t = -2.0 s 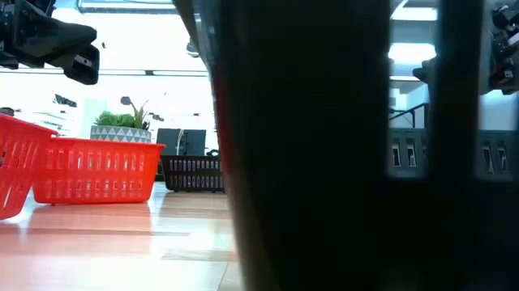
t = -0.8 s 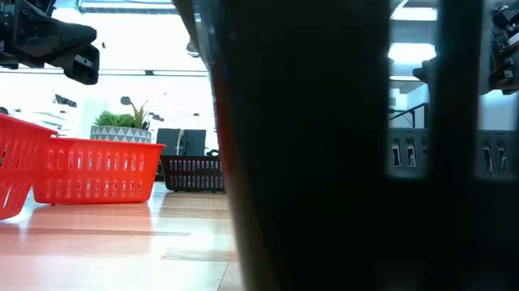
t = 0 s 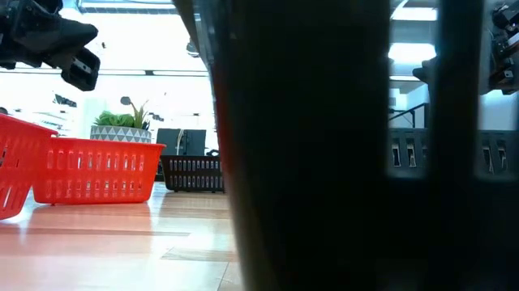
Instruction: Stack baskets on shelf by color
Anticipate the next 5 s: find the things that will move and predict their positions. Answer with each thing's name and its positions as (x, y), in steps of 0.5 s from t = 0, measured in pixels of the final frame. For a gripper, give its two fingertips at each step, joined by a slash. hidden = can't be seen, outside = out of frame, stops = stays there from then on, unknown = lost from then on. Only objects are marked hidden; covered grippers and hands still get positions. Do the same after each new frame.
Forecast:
robot's left gripper: (94, 32)/(94, 32) (117, 43)/(117, 43) (128, 62)/(128, 62) (128, 46)/(127, 36) outside outside outside outside outside stops
robot's right gripper: (419, 69)/(410, 77) (419, 42)/(410, 56) (411, 42)/(405, 58) outside outside (472, 61)/(468, 74) (512, 138)/(506, 144) (517, 152)/(507, 156) outside/(509, 169) outside (495, 118)/(495, 118)

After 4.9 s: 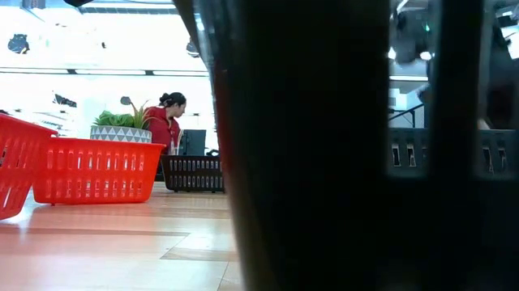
robot's left gripper: outside outside outside outside outside outside outside outside stops
robot's right gripper: (516, 142)/(516, 142) (335, 47)/(336, 48) (283, 102)/(285, 103) (277, 136)/(282, 138) (269, 122)/(282, 129) (302, 125)/(313, 124) (299, 134)/(307, 134) (278, 122)/(286, 124) (267, 108)/(273, 111) (261, 122)/(262, 122) (264, 133)/(265, 133)

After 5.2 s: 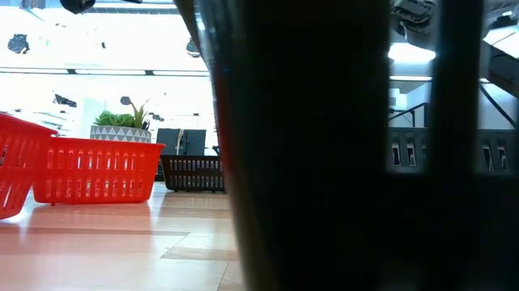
robot's right gripper: (267, 133)/(267, 133) (269, 138)/(269, 138) (271, 143)/(271, 143) (276, 136)/(277, 137) (304, 123)/(304, 123) (312, 110)/(312, 110) (327, 120)/(327, 120) (304, 140)/(304, 140) (295, 135)/(295, 135) (303, 136)/(303, 136) (298, 133)/(299, 133)

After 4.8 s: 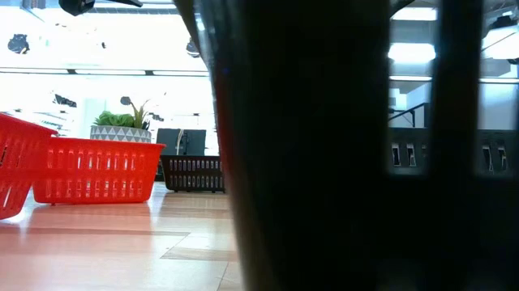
robot's right gripper: (299, 134)/(299, 134) (304, 136)/(304, 136) (302, 135)/(303, 135) (303, 135)/(303, 135) (300, 146)/(301, 147) (325, 135)/(326, 135) (422, 119)/(434, 117) (410, 161)/(443, 164) (412, 160)/(413, 160) (317, 89)/(318, 89) (274, 103)/(274, 103)

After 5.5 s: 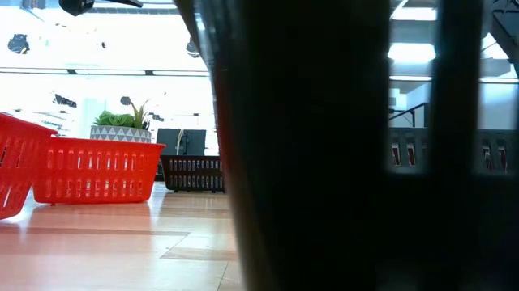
robot's left gripper: (142, 6)/outside (142, 6)/outside (142, 6)/outside (142, 6)/outside (142, 6)/outside (142, 6)/outside (142, 6)/outside (141, 5)/outside (138, 8)/outside (133, 14)/outside (132, 15)/outside
robot's right gripper: (275, 115)/(276, 115) (273, 117)/(276, 118) (268, 114)/(272, 116) (274, 123)/(278, 125) (271, 138)/(274, 139) (266, 130)/(279, 135) (288, 110)/(304, 114) (317, 83)/(337, 85) (328, 126)/(359, 132) (304, 165)/(337, 174) (268, 125)/(291, 138)

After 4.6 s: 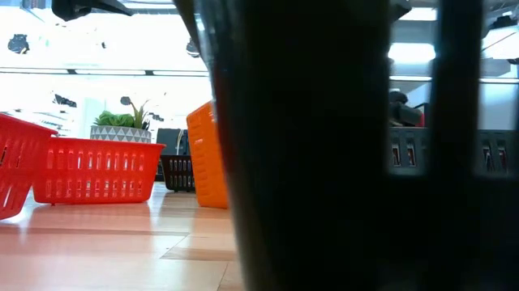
orange plastic basket: (230, 155) (230, 155) (226, 161) (222, 167) (217, 173) (228, 174) (229, 131) hidden hidden hidden hidden
robot's right gripper: (302, 159)/(335, 168) (269, 128)/(289, 139) (263, 145)/(276, 150) (269, 147)/(271, 148) (268, 135)/(290, 148) (258, 160)/(290, 174) (280, 170)/(282, 171) (282, 76)/(282, 76) (271, 104)/(271, 104) (274, 121)/(275, 122) (272, 124)/(279, 127)

